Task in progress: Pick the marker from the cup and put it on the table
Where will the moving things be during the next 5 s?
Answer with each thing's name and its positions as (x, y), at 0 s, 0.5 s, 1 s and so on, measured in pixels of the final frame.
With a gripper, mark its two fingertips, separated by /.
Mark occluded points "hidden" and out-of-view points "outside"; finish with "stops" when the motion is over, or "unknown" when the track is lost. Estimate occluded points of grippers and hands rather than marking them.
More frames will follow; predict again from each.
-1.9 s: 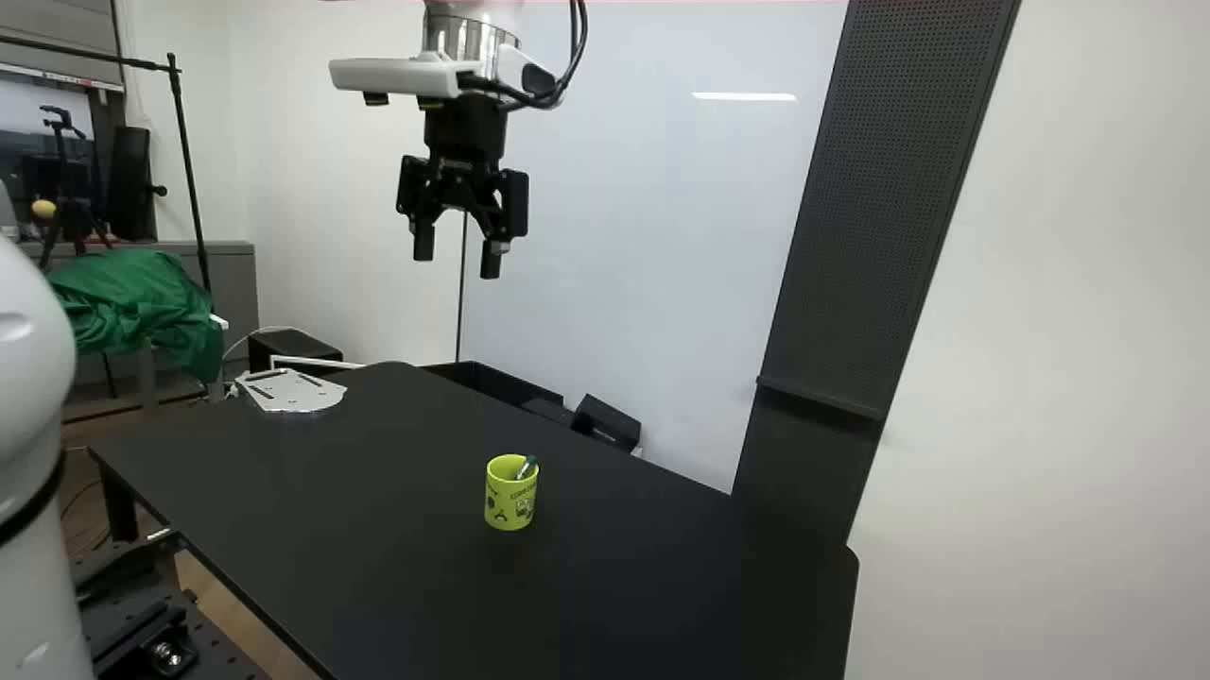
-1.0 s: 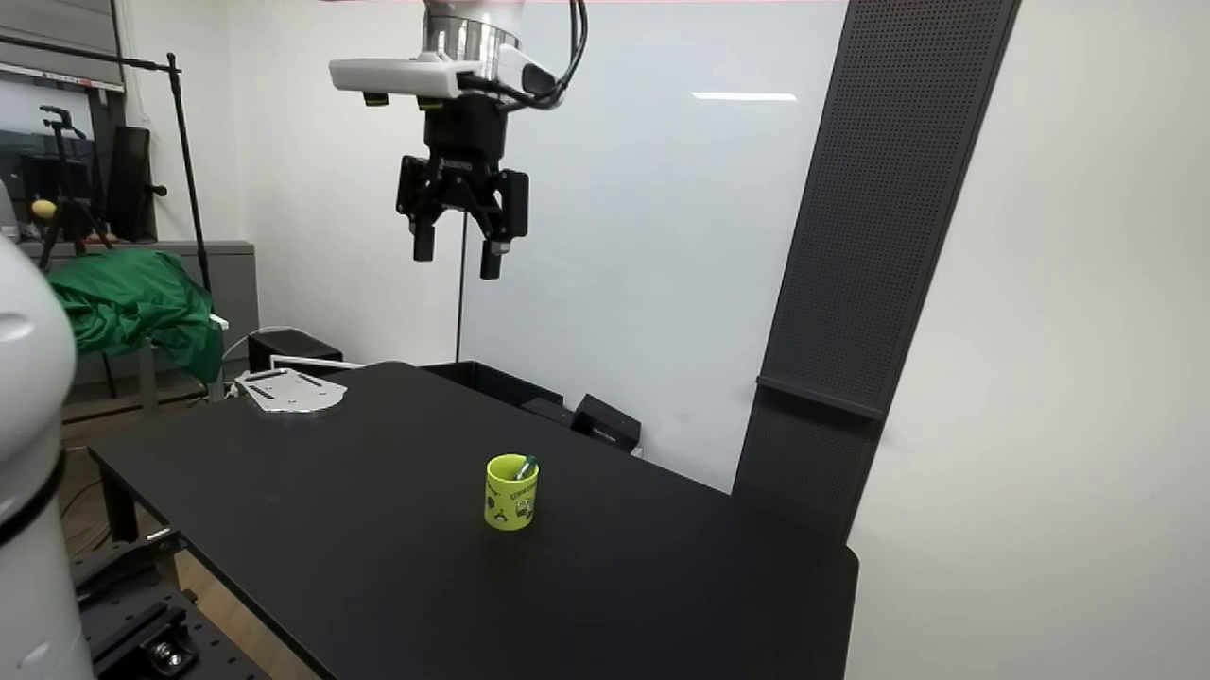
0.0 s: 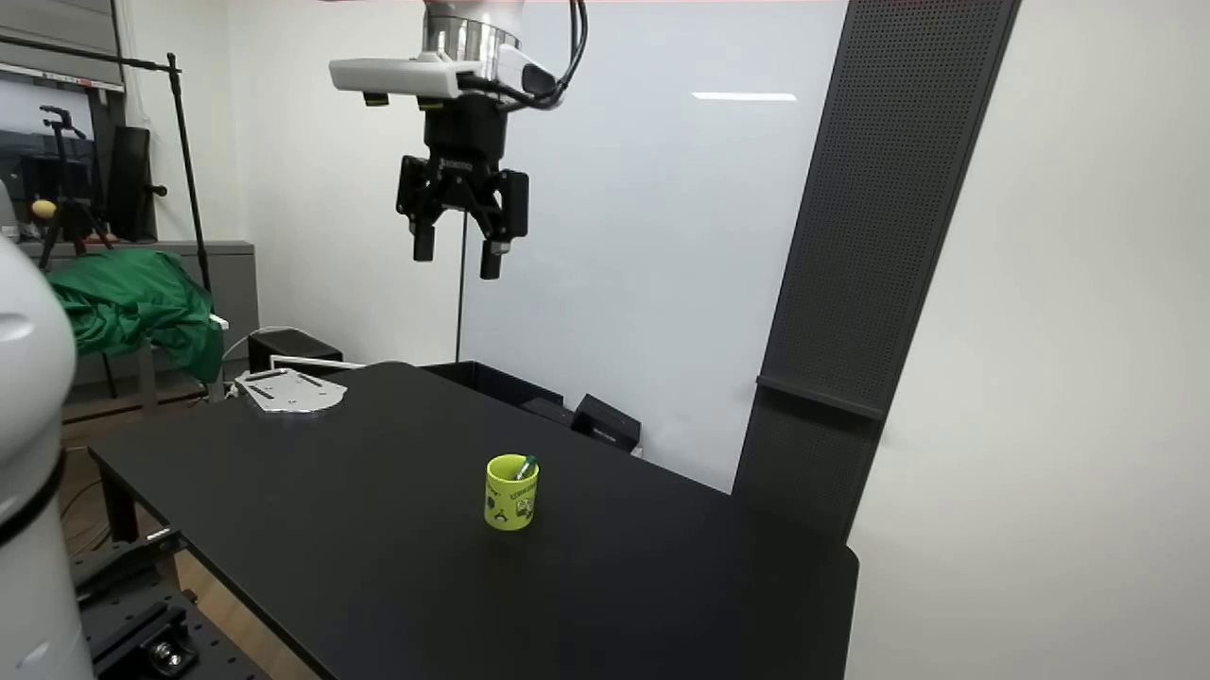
gripper: (489, 276)/(428, 261) (489, 276)/(428, 261) (490, 276)/(429, 261) (539, 306)/(481, 288) (593, 341)/(541, 324) (609, 356)/(571, 334) (600, 373)/(569, 349) (589, 391)/(561, 366) (572, 403)/(545, 378) stops

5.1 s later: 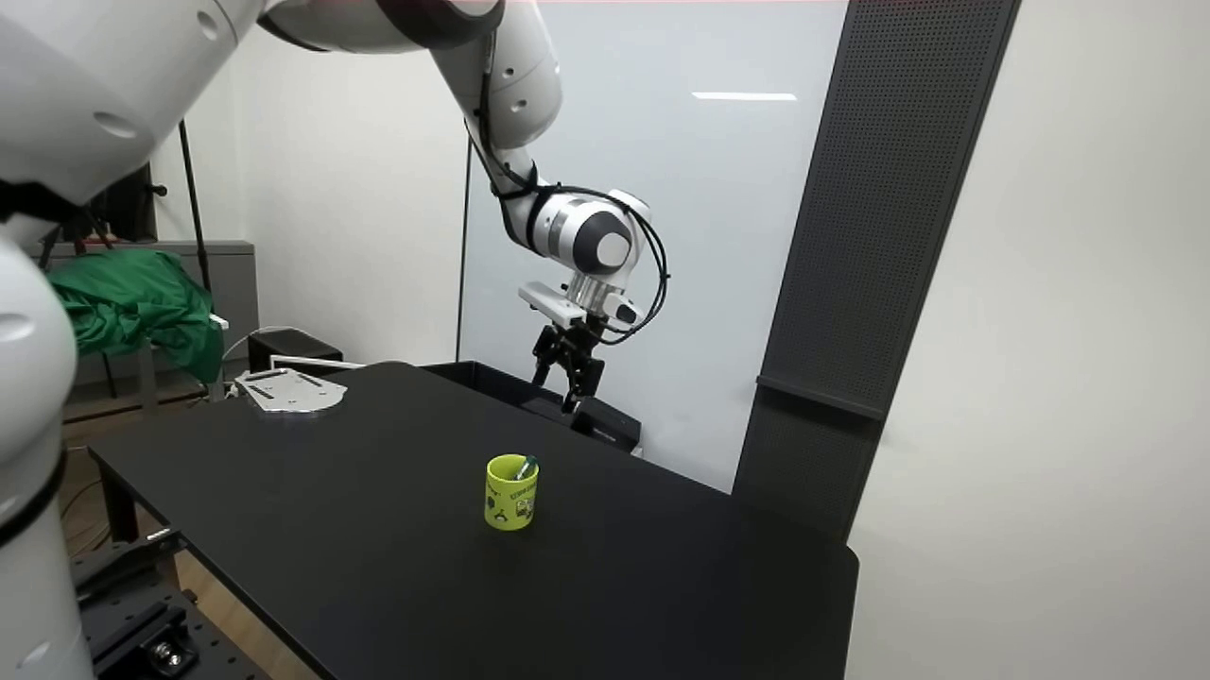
green and white marker: (514, 485) (514, 485) (514, 485) (514, 485) (514, 485) (514, 485) (515, 480) (516, 475) (518, 462) (528, 429) (544, 407)
gripper: (566, 412)/(539, 387) (566, 430)/(540, 404) (562, 441)/(536, 415) (558, 448)/(532, 422) (552, 456)/(527, 430) (545, 462)/(523, 438) (536, 461)/(526, 451) (534, 457)/(530, 453) (541, 439)/(538, 435) (553, 406)/(549, 402) (563, 381)/(559, 378)

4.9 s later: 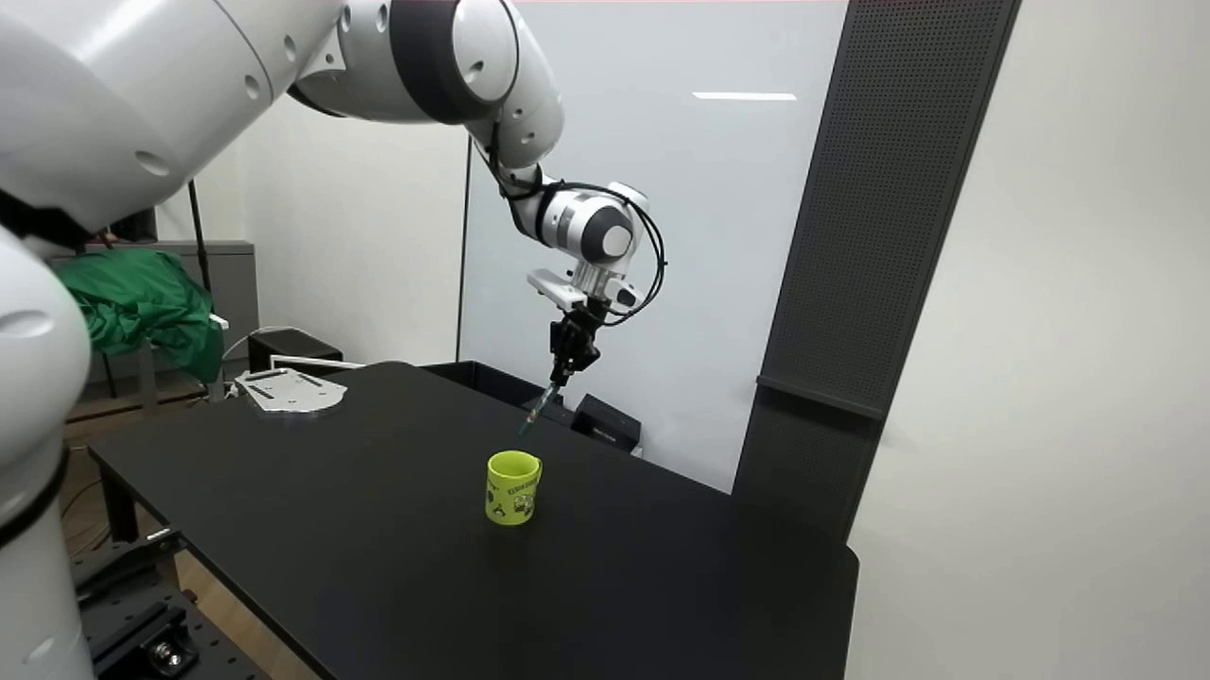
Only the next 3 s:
green and white marker: (539, 406) (558, 416) (581, 446) (574, 490) (570, 533) (568, 555) (567, 569)
gripper: (560, 385)/(556, 381) (581, 387)/(577, 384) (605, 414)/(601, 411) (598, 462)/(593, 459) (598, 504)/(593, 500) (597, 527)/(591, 523) (620, 515)/(603, 502)

